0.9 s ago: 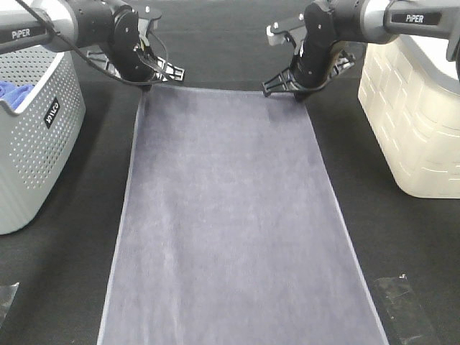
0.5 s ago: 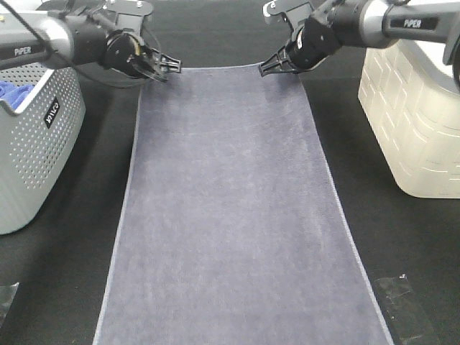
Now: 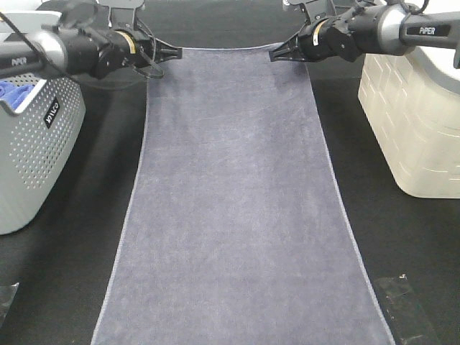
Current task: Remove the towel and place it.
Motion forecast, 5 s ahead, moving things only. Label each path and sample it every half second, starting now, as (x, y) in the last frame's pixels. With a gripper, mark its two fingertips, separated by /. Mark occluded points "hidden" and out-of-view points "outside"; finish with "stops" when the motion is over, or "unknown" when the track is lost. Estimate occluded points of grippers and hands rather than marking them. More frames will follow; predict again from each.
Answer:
grey-purple towel: (236, 209) (238, 222) (238, 225) stops
left gripper: (181, 56)/(181, 50) (186, 87)/(186, 82) (182, 59)/(183, 52) (178, 26)/(180, 18) outside outside (37, 21)/(0, 21) outside outside outside outside
right gripper: (270, 52)/(272, 59) (275, 77)/(277, 83) (275, 54)/(277, 60) (274, 26)/(277, 33) outside (327, 22)/(384, 17) (349, 34)/(411, 29) (444, 133)/(457, 129) outside outside outside

